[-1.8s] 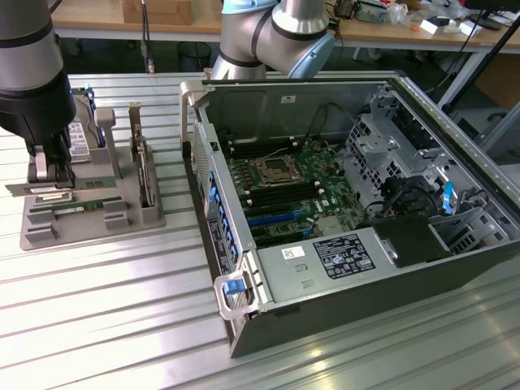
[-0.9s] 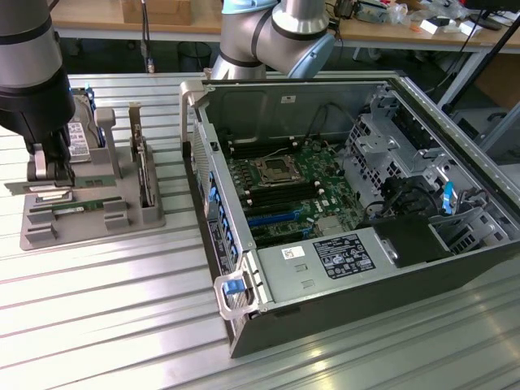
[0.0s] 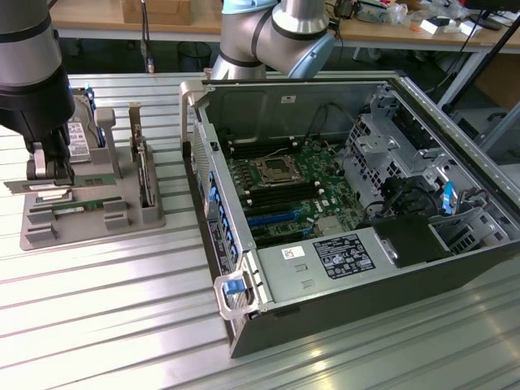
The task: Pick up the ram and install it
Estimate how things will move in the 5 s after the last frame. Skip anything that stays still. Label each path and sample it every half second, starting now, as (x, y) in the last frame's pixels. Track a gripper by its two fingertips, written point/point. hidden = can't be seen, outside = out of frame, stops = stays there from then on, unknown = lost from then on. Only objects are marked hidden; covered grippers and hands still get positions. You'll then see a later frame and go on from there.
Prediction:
green RAM stick: (60, 184) (60, 182) (59, 181) (58, 180) (58, 179) (58, 178) (58, 177) (57, 176) stops
gripper: (66, 180)/(66, 182) (65, 179)/(65, 181) (65, 178)/(65, 180) (65, 177)/(65, 179) (64, 176)/(64, 178) (64, 175)/(64, 177) (64, 174)/(64, 176) (63, 174)/(63, 175) (63, 172)/(63, 174) stops

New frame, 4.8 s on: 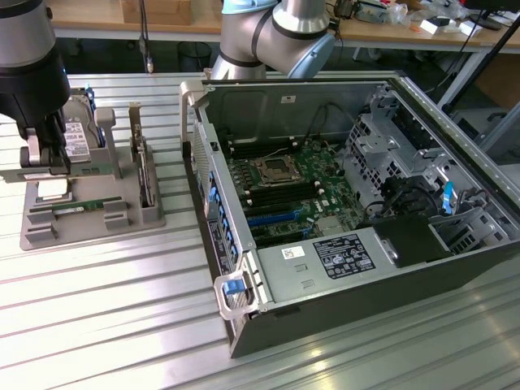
green RAM stick: (56, 173) (56, 172) (56, 171) (55, 170) (55, 168) (54, 167) (54, 167) stops
gripper: (62, 169)/(62, 171) (61, 168)/(61, 170) (61, 167)/(61, 169) (61, 166)/(61, 168) (60, 165)/(60, 167) (60, 164)/(60, 166) (60, 164)/(60, 166) (60, 163)/(59, 165) stops

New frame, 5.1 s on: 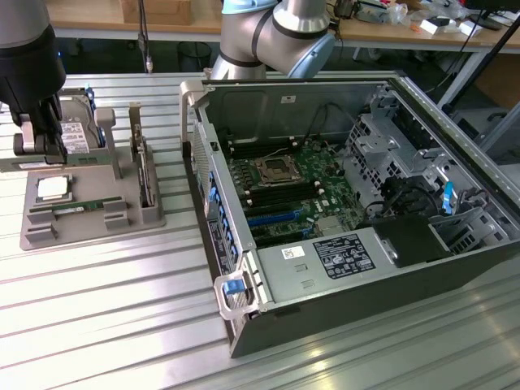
green RAM stick: (53, 163) (53, 161) (53, 161) (52, 159) (52, 157) (51, 154) (50, 152) (50, 150) (49, 148) stops
gripper: (58, 159)/(58, 161) (58, 159)/(58, 160) (58, 158)/(58, 160) (57, 157)/(57, 159) (56, 155)/(56, 156) (55, 152)/(55, 154) (54, 149)/(54, 150) (53, 147)/(53, 149) (52, 145)/(52, 147) stops

